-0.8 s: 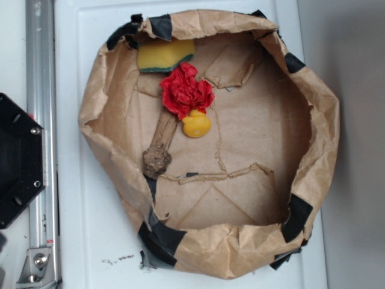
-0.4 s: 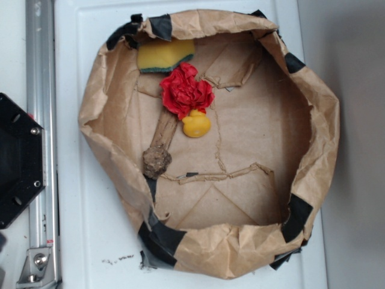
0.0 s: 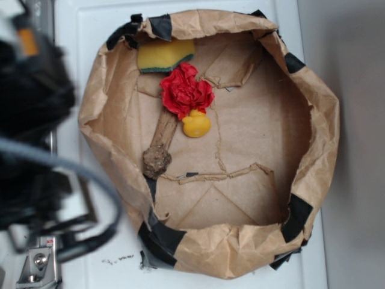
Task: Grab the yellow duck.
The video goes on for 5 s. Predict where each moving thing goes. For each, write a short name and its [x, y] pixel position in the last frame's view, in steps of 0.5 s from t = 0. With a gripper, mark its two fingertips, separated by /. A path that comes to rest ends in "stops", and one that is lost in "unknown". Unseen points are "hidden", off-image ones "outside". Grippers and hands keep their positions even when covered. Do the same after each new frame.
red crumpled paper: [186, 91] hidden hidden hidden hidden hidden hidden hidden hidden [181, 81] [180, 76]
yellow and green sponge: [165, 55] hidden hidden hidden hidden hidden hidden hidden hidden [166, 53] [168, 48]
black robot gripper: outside outside [174, 81]/[234, 134] [173, 81]/[233, 131] [172, 81]/[232, 127] [172, 81]/[231, 124] [172, 82]/[231, 124] [173, 83]/[230, 123] [176, 86]/[233, 126] [181, 91]/[229, 130] [179, 96]/[221, 124]

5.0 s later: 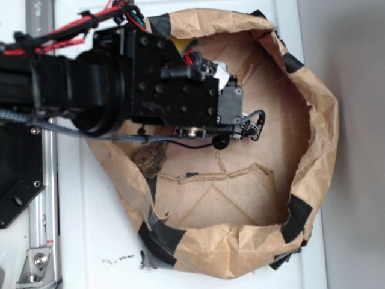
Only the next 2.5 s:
brown rock: [150, 160] [147, 160] [145, 160] [141, 161] hidden hidden
black robot gripper: [179, 96]/[221, 124] [175, 100]/[214, 126] [171, 104]/[206, 128] [169, 121]/[198, 147] [192, 112]/[225, 141] [214, 102]/[253, 135]

